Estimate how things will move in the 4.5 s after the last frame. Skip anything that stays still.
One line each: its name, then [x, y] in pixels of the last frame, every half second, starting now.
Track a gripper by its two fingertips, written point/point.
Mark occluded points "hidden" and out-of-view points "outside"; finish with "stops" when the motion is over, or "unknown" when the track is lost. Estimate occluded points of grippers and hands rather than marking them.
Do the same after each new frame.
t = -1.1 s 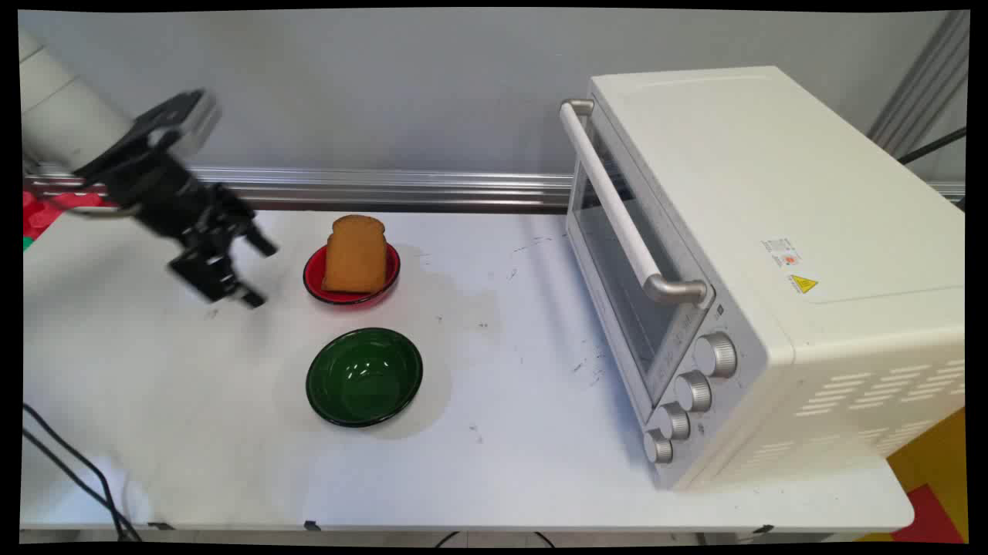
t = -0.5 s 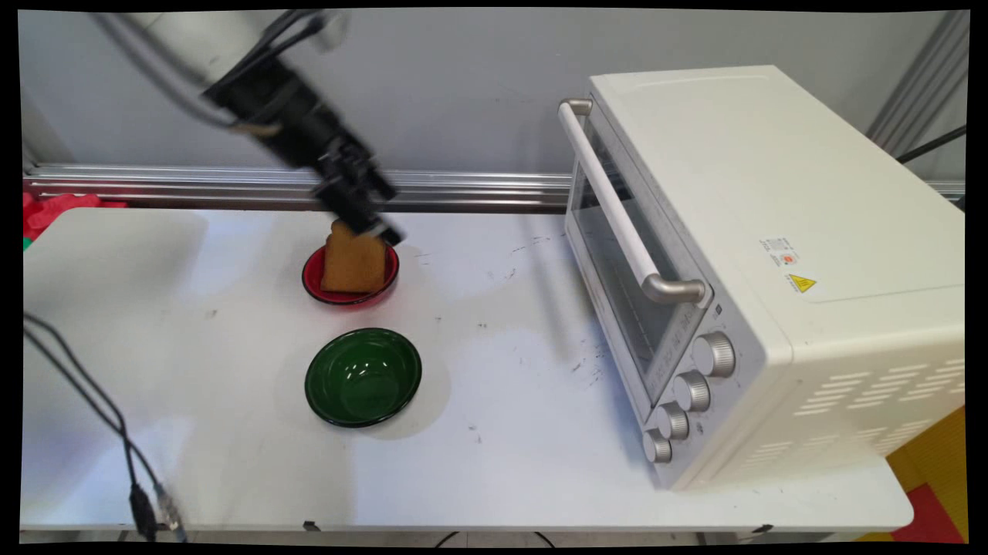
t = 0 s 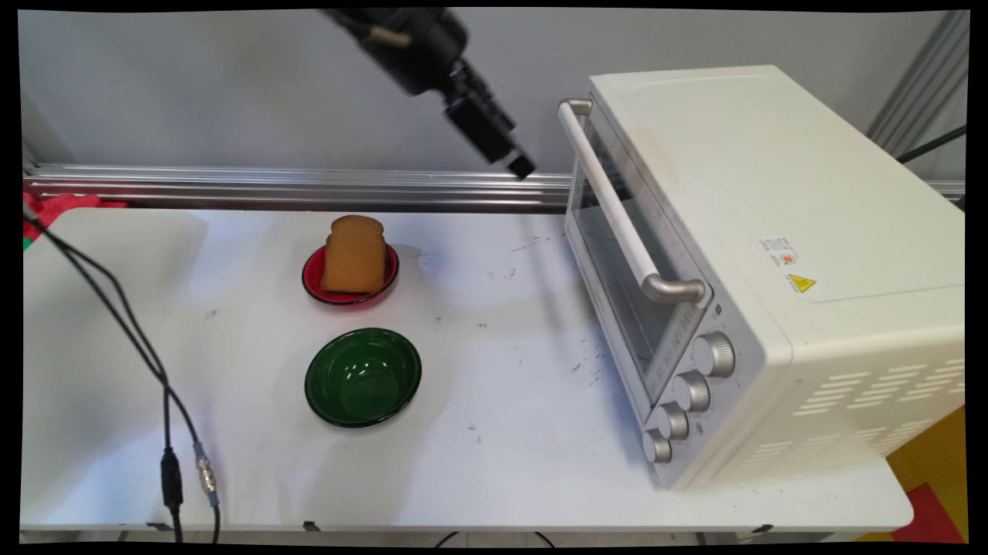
toaster oven glass door with handle: [625, 247] [625, 247] [625, 247] [625, 247] [625, 247] [623, 248] [609, 253] [583, 264] [559, 279] [536, 294]
black robot gripper: [528, 173]/[511, 128] [577, 151]/[563, 118] [595, 145]/[587, 122] [600, 151]/[595, 136] [615, 163]/[609, 150] [618, 181]/[613, 169] [598, 201]/[593, 188] [557, 223]/[553, 211] [519, 249]/[515, 236] [481, 276]/[478, 262]

